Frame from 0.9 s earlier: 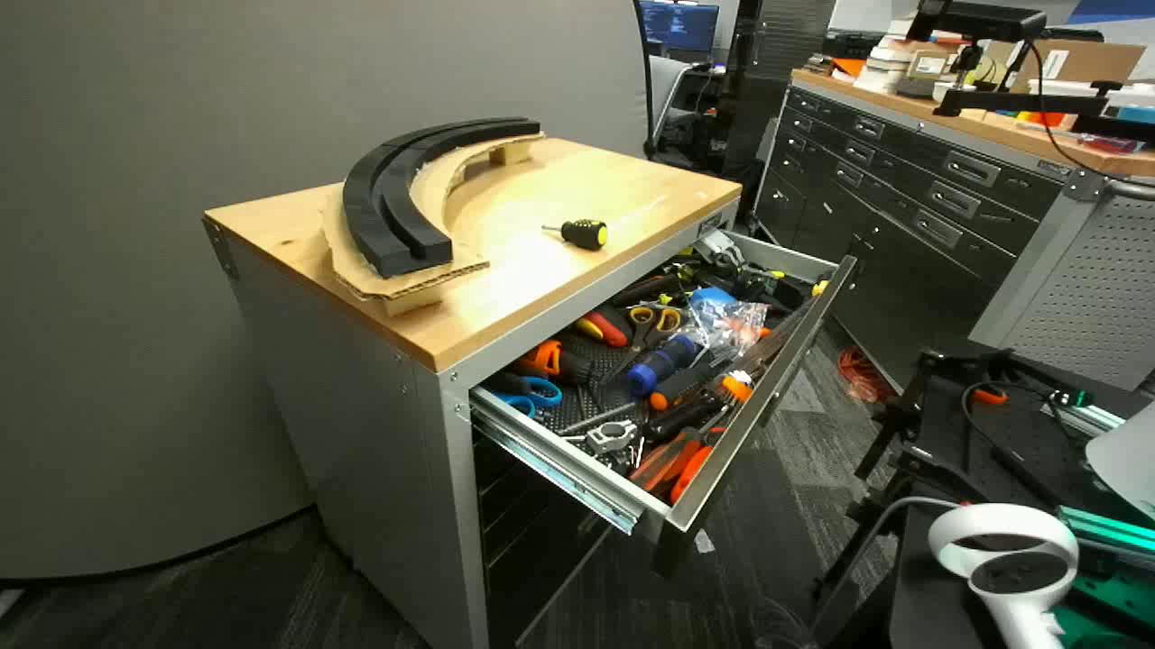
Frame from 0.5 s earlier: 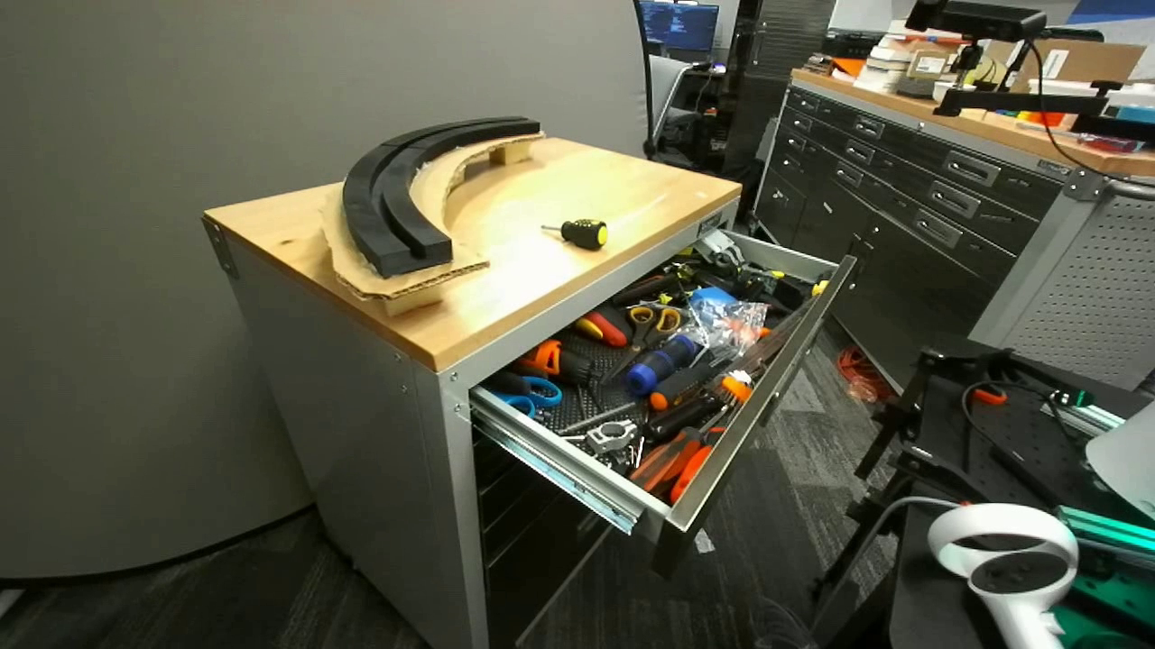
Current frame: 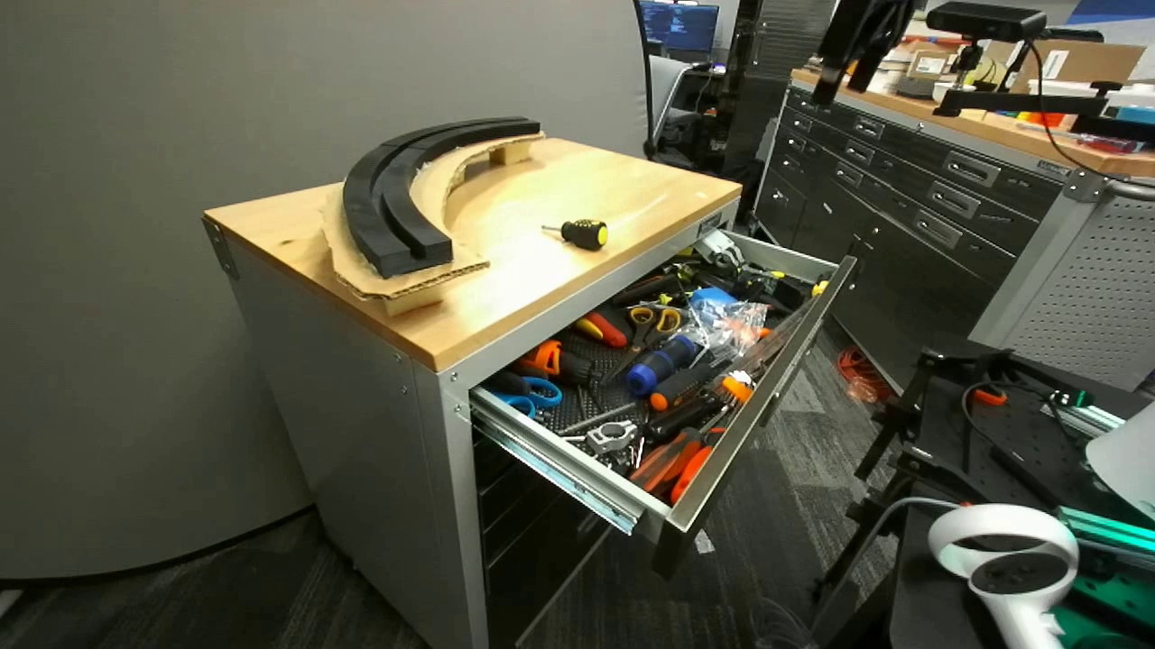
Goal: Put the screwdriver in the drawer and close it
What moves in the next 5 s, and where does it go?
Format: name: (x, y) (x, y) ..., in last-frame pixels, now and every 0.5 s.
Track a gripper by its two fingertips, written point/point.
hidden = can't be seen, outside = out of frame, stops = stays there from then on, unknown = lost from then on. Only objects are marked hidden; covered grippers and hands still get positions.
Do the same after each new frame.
stubby black and yellow screwdriver: (579, 233) (579, 233) (579, 233) (579, 233) (579, 233) (594, 247) (621, 391) (619, 394) (616, 394) (612, 392) hidden
metal tool drawer with black front: (670, 371) (670, 371) (670, 371) (670, 371) (670, 371) (670, 371) (670, 371) (670, 371) (663, 370) (654, 369) (639, 362)
gripper: (849, 92)/(817, 107) (703, 160)/(664, 172) (646, 175)/(601, 182) (612, 225)/(565, 231) (584, 206)/(551, 212) (598, 238)/(563, 246) (644, 293)/(599, 309) (721, 225)/(678, 248) (842, 248)/(816, 282) (849, 321)/(828, 347) (784, 336)/(779, 339)

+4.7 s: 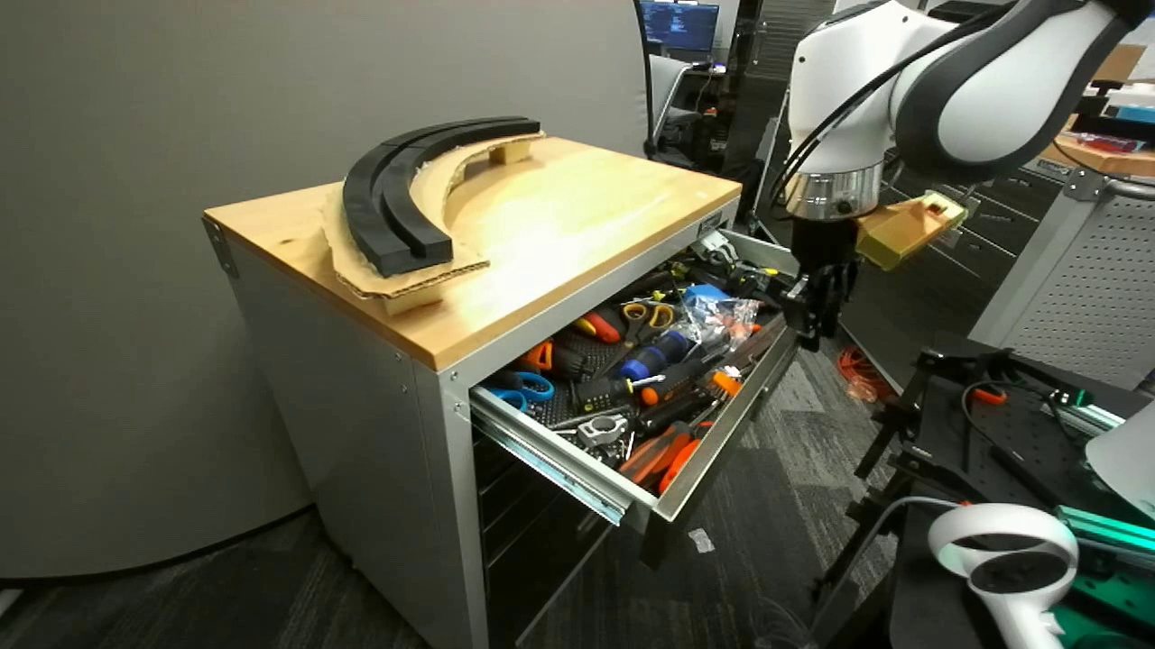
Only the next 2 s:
metal tool drawer with black front: (650, 368) (629, 356) (608, 344) (588, 334) (588, 334)
gripper: (825, 335)/(809, 349) (747, 329)/(747, 329) (680, 307)/(680, 307) (649, 298)/(648, 298) (700, 294)/(680, 308)

